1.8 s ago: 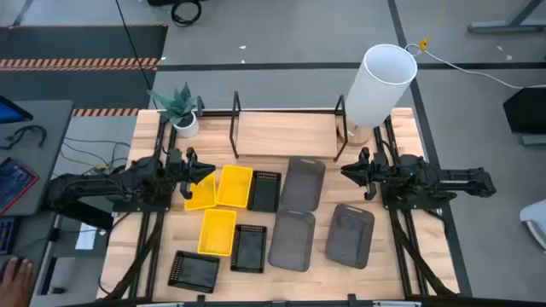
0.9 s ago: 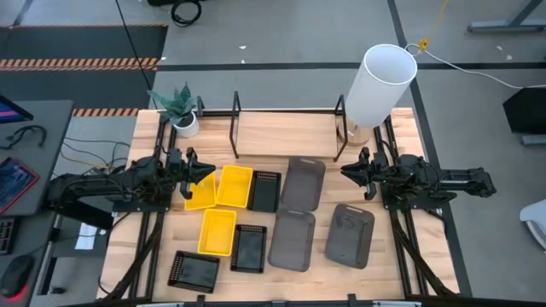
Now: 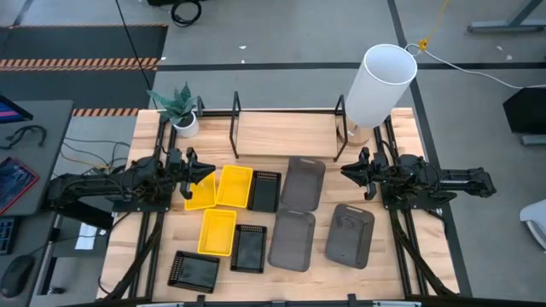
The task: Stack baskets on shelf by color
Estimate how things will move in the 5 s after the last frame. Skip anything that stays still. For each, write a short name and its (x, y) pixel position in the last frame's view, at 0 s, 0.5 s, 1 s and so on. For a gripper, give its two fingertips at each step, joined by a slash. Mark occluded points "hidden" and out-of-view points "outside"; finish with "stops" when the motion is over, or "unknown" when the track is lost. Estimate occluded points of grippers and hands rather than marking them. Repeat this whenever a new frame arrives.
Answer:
robot's right gripper: (342, 172)/(341, 168) (342, 171)/(341, 168) (339, 181)/(338, 179) (331, 197)/(331, 194) (316, 215)/(315, 212) (303, 247)/(302, 243) (292, 263)/(292, 258) (282, 276)/(281, 264) (283, 276)/(283, 265) (285, 270)/(285, 269) (285, 273)/(286, 272)

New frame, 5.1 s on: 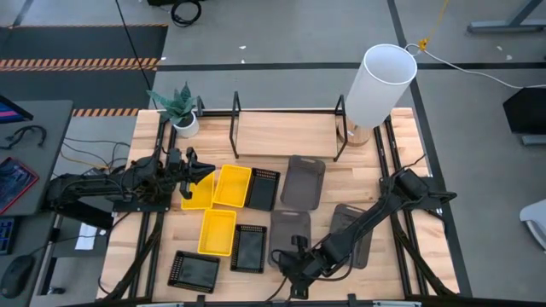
translucent gray basket: (290, 240) (293, 241) (296, 217) (302, 184) (305, 175) (305, 177) (305, 179) stops
robot's right gripper: (285, 273)/(285, 273) (288, 274)/(288, 273) (295, 242)/(295, 242) (294, 211)/(294, 211) (295, 200)/(295, 200) (296, 205)/(296, 204) (295, 204)/(296, 200) (293, 203)/(296, 195) (300, 235)/(301, 226) (326, 264)/(327, 254) (333, 266)/(335, 257)

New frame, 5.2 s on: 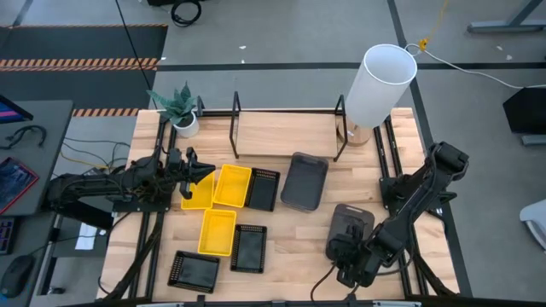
translucent gray basket: (350, 236) (350, 235) (352, 230) (352, 219) (338, 186) (316, 170) (311, 173) (307, 177) (308, 179) stops
robot's right gripper: (334, 266)/(336, 257) (340, 268)/(343, 260) (344, 261)/(344, 260) (350, 249)/(350, 249) (328, 218)/(328, 218) (307, 201)/(307, 201) (302, 206)/(302, 206) (304, 210)/(304, 206) (306, 211)/(307, 205) (307, 212)/(308, 206) (303, 216)/(305, 204)

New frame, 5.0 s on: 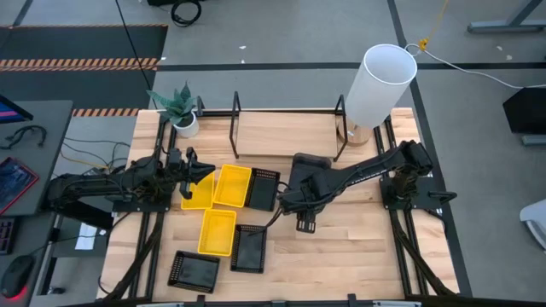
translucent gray basket: (307, 182) (308, 182) (312, 181) (310, 176) (309, 158) (312, 138) (317, 129) (321, 125) stops
translucent gray basket: (307, 182) (308, 182) (312, 180) (310, 175) (309, 157) (312, 137) (317, 128) (321, 124) stops
translucent gray basket: (307, 183) (308, 183) (312, 182) (310, 177) (309, 159) (312, 139) (317, 129) (321, 125) stops
robot's right gripper: (303, 216)/(305, 204) (301, 215)/(304, 205) (302, 213)/(303, 209) (308, 211)/(308, 211) (308, 189)/(308, 189) (312, 166)/(312, 165) (315, 151)/(315, 150) (319, 154)/(319, 150) (318, 156)/(319, 149) (318, 154)/(320, 144) (320, 149)/(324, 137)

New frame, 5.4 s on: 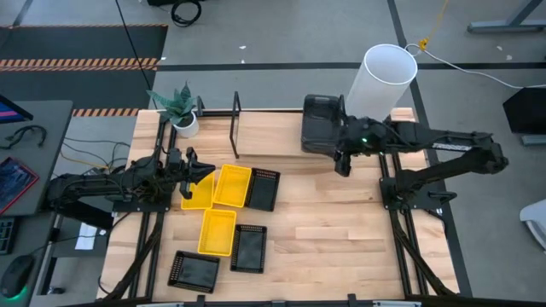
robot's left gripper: (215, 166)/(215, 168) (215, 166)/(215, 168) (215, 167)/(215, 168) (214, 164)/(214, 165) (209, 152)/(209, 153) (211, 161)/(211, 161) (224, 178)/(224, 179) (236, 205)/(235, 206) (210, 246)/(211, 247) (190, 254)/(190, 255) (186, 252)/(189, 263)
robot's right gripper: (323, 154)/(326, 142) (329, 167)/(330, 154) (341, 174)/(340, 162) (344, 182)/(342, 170) (346, 187)/(343, 176) (344, 186)/(341, 175) (343, 181)/(341, 170) stops

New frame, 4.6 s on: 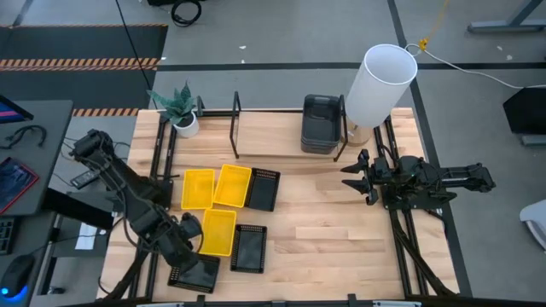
black perforated basket: (194, 271) (194, 271) (195, 273) (201, 279) (209, 282) (223, 268) (237, 255) (246, 247) stops
robot's left gripper: (188, 253)/(189, 255) (186, 252)/(188, 264) (187, 252)/(188, 261) (186, 264)/(186, 264) (202, 272)/(202, 273) (218, 260)/(218, 260) (229, 256)/(229, 256) (232, 258)/(233, 258) (235, 254)/(243, 256) (254, 218)/(257, 223) (260, 210)/(260, 217)

